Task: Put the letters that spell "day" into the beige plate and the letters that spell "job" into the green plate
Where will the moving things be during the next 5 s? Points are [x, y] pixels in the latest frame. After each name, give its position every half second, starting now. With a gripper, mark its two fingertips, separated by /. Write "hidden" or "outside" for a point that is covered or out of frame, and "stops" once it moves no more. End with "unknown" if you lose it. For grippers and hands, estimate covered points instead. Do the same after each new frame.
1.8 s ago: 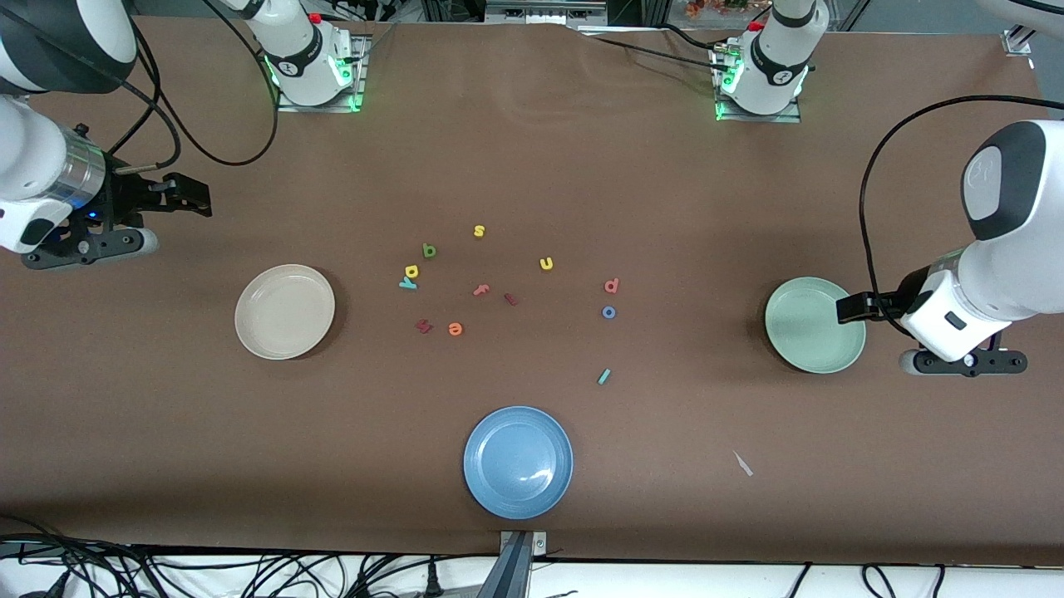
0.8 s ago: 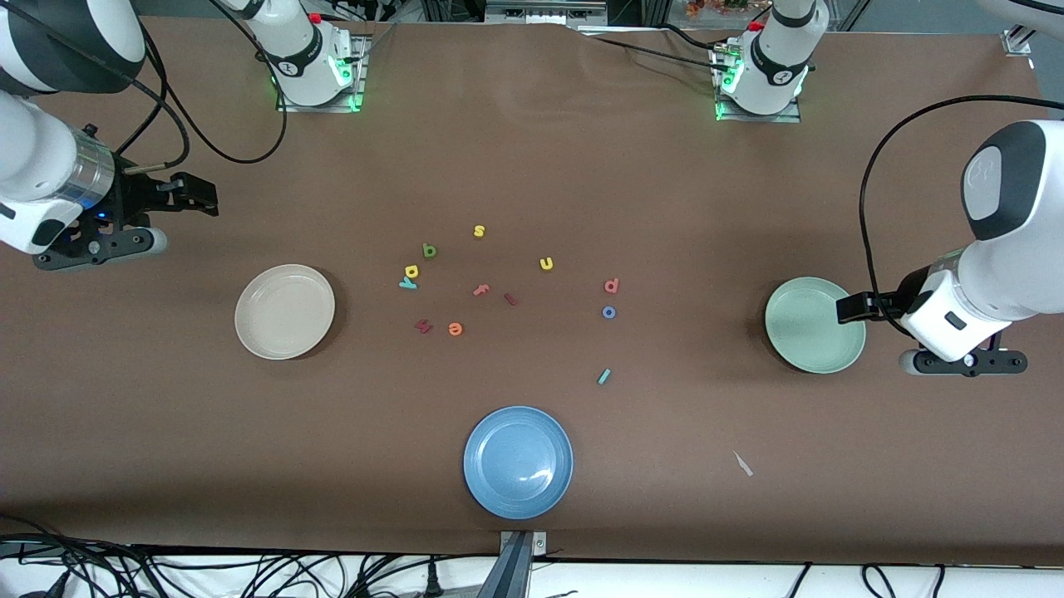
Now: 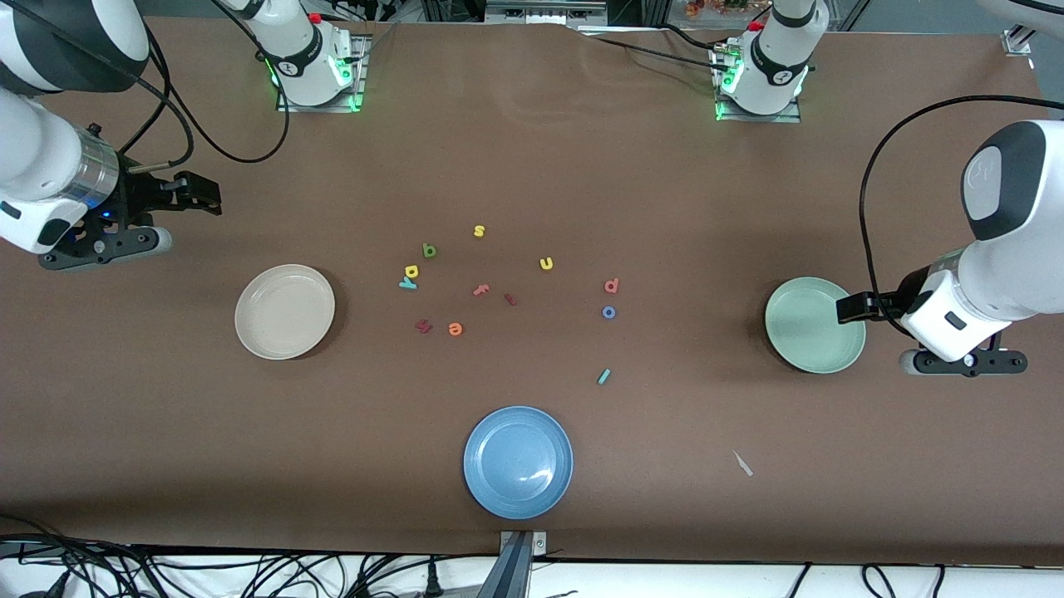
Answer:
robot's left gripper: [840, 316]/[898, 315] [840, 316]/[898, 315] [839, 316]/[898, 315] [839, 316]/[898, 315] [840, 316]/[899, 315] [840, 316]/[899, 315] [840, 316]/[899, 315] [816, 314]/[873, 314] [710, 316]/[762, 310] [622, 290]/[669, 286] [590, 271]/[632, 270]
robot's right gripper: [155, 223]/[216, 209] [155, 222]/[217, 209] [155, 222]/[217, 209] [155, 222]/[217, 209] [155, 222]/[217, 209] [155, 222]/[217, 209] [156, 223]/[217, 210] [159, 223]/[220, 209] [181, 234]/[239, 222] [240, 253]/[296, 244] [298, 263]/[350, 258]

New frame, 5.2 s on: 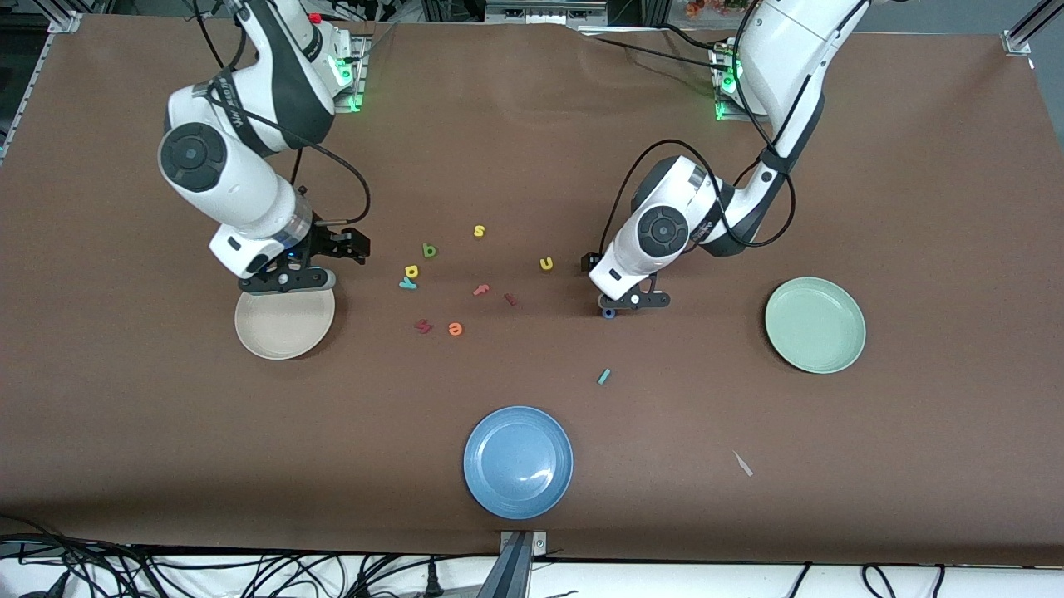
robot's left gripper: [591, 268]/[632, 267] [588, 278]/[625, 277] [590, 279]/[620, 278] [595, 280]/[615, 279] [595, 281]/[615, 280] [602, 282]/[612, 282] [606, 283]/[609, 283] [614, 286]/[617, 286] [736, 277]/[739, 277] [835, 293]/[838, 293] [836, 304]/[841, 305]
robot's right gripper: [311, 264]/[361, 260] [340, 270]/[388, 270] [362, 282]/[407, 283] [378, 288]/[421, 288] [389, 283]/[431, 285] [394, 283]/[434, 285] [396, 280]/[433, 282] [397, 280]/[430, 282] [395, 283]/[425, 284] stops

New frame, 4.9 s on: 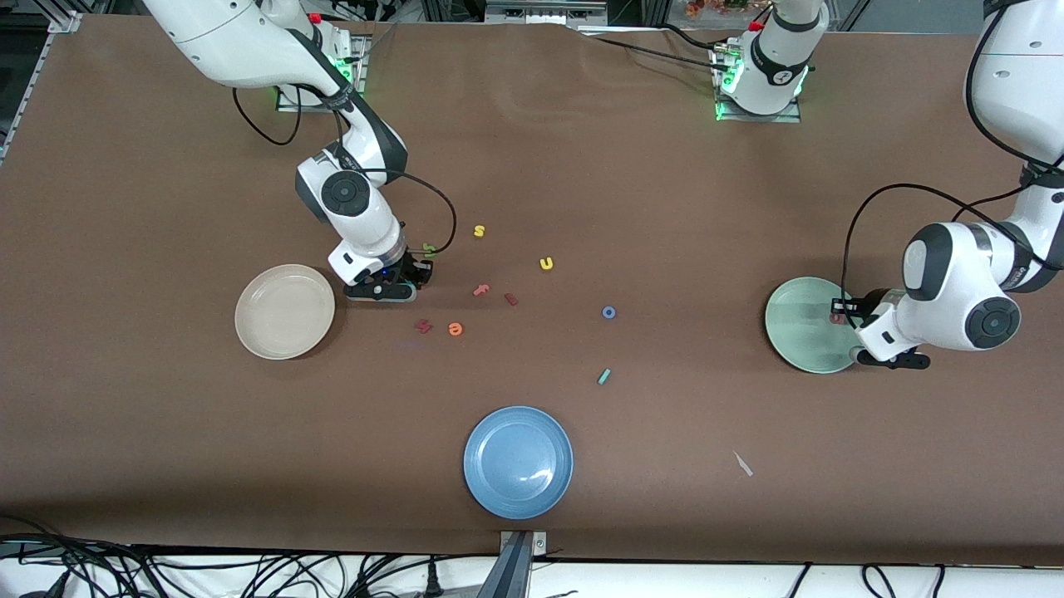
teal letter y: [407, 284] hidden hidden hidden [291, 316] stops
robot's left gripper: [836, 304]/[839, 304] [829, 326]/[862, 326] [724, 334]/[769, 321] [619, 317]/[660, 305] [586, 314]/[619, 303] [588, 312]/[616, 303] [588, 311]/[613, 302] [592, 310]/[611, 304] [596, 309]/[607, 306] [601, 313]/[610, 310] [701, 311]/[712, 308]
robot's right gripper: [401, 286]/[418, 286] [388, 290]/[405, 290] [322, 301]/[341, 299] [268, 307]/[291, 302] [269, 304]/[305, 297] [333, 284]/[368, 282] [376, 269]/[410, 267] [389, 267]/[421, 266] [398, 267]/[429, 265] stops

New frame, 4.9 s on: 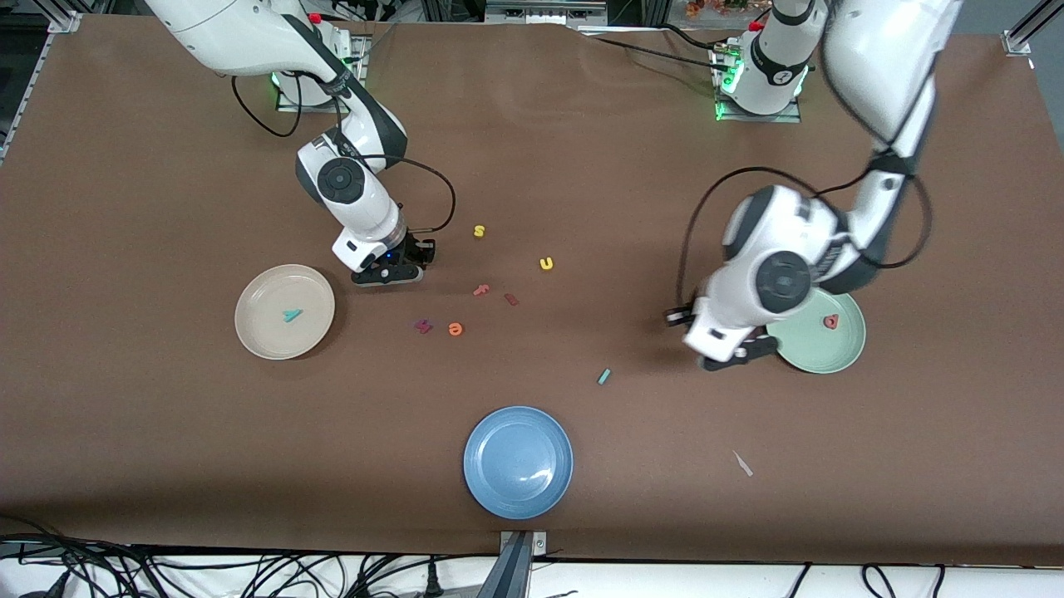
robot's left gripper: [678, 315]/[689, 312] [793, 305]/[804, 303] [805, 307]/[817, 306] [783, 324]/[827, 318] [674, 340]/[716, 319] [598, 362]/[635, 340] [591, 375]/[628, 357] [581, 372]/[620, 360] [587, 374]/[622, 366] [589, 382]/[623, 375] [597, 384]/[612, 381]
robot's right gripper: [405, 268]/[424, 266] [408, 268]/[420, 267] [386, 274]/[398, 272] [305, 292]/[317, 289] [278, 297]/[306, 288] [316, 286]/[344, 280] [389, 257]/[420, 254] [410, 251]/[440, 247] [412, 252]/[443, 245] [420, 250]/[447, 243] [426, 249]/[441, 245]

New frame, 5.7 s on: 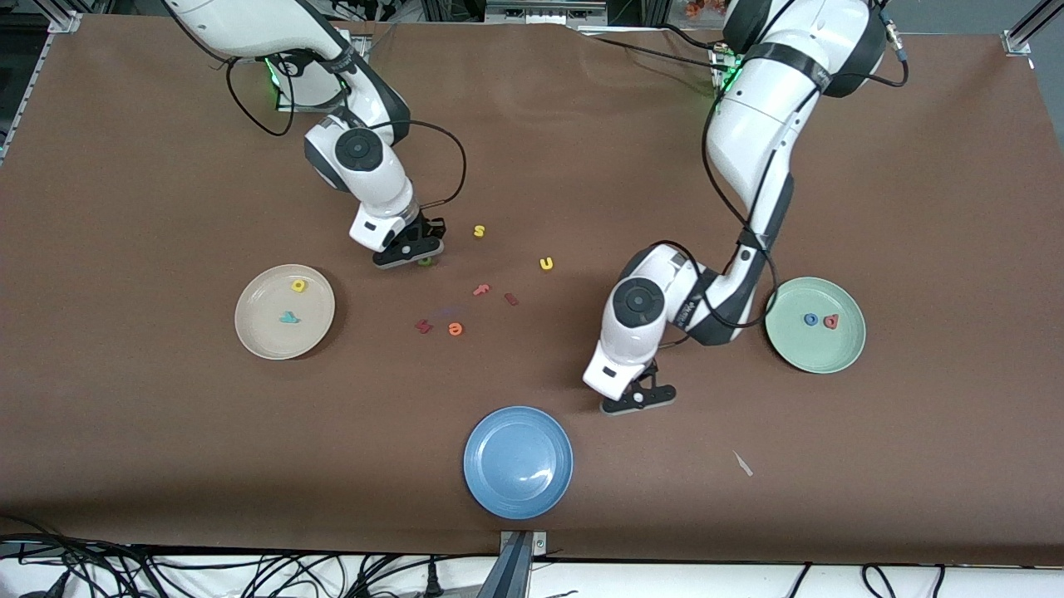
green letter d: [426, 257] [368, 273] [304, 287] [296, 291] [307, 297] stops
robot's left gripper: [614, 386]/[617, 386] [719, 361]/[723, 361] [798, 327]/[801, 327] [781, 317]/[791, 317] [806, 338]/[849, 341] [872, 334]/[935, 337] [859, 330]/[922, 335] stops
robot's right gripper: [419, 255]/[429, 252] [361, 270]/[372, 267] [286, 285]/[297, 281] [288, 286]/[300, 281] [294, 295]/[308, 289] [278, 302]/[319, 284] [248, 290]/[294, 276] [203, 261]/[256, 246] [153, 235]/[211, 223] [115, 219]/[175, 210] [101, 218]/[163, 210]

